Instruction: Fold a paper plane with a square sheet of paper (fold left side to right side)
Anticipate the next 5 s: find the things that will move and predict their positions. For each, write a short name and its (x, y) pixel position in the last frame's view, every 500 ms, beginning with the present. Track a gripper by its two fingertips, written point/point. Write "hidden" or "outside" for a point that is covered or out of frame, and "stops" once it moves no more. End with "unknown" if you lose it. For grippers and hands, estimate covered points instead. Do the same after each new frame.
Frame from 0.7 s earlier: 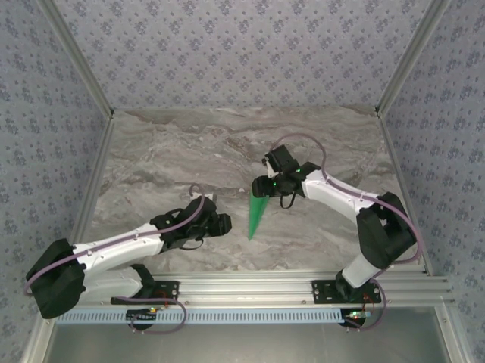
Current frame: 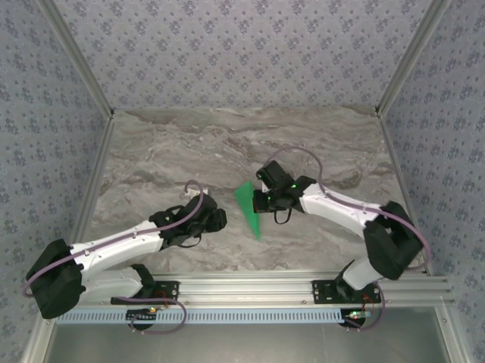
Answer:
green paper plane: (249, 206) (251, 211) (254, 216) (254, 217) (255, 220) (264, 215) (269, 211) (271, 200) (272, 177) (273, 164) (275, 164)
robot's left gripper: (208, 218)/(221, 216) (201, 213)/(217, 210) (197, 211)/(216, 208) (189, 214)/(209, 210) (180, 218)/(200, 213) (180, 219)/(200, 213) (181, 220)/(201, 215) (181, 221)/(202, 216) (185, 218)/(205, 214) (201, 217)/(225, 216) (205, 216)/(229, 217)
robot's right gripper: (256, 206)/(256, 206) (266, 218)/(270, 219) (264, 213)/(275, 212) (246, 227)/(259, 222) (250, 228)/(262, 221) (265, 222)/(266, 222) (274, 216)/(275, 216) (271, 216)/(276, 215) (270, 201)/(272, 201) (271, 170)/(273, 170) (272, 173)/(275, 173)

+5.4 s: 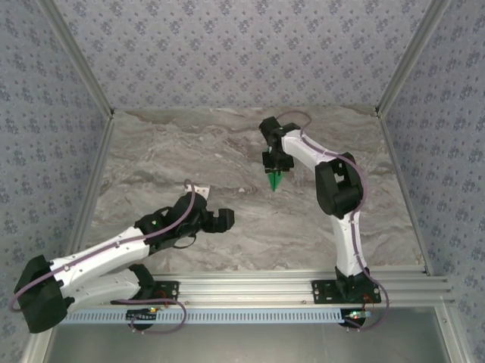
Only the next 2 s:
robot's left gripper: (206, 213)/(231, 214) (177, 191)/(203, 187) (134, 186)/(163, 180) (124, 195)/(152, 189) (143, 180)/(169, 180)
robot's right gripper: (270, 172)/(279, 171) (286, 166)/(309, 165) (332, 184)/(360, 189) (324, 175)/(350, 177) (322, 176)/(347, 176)

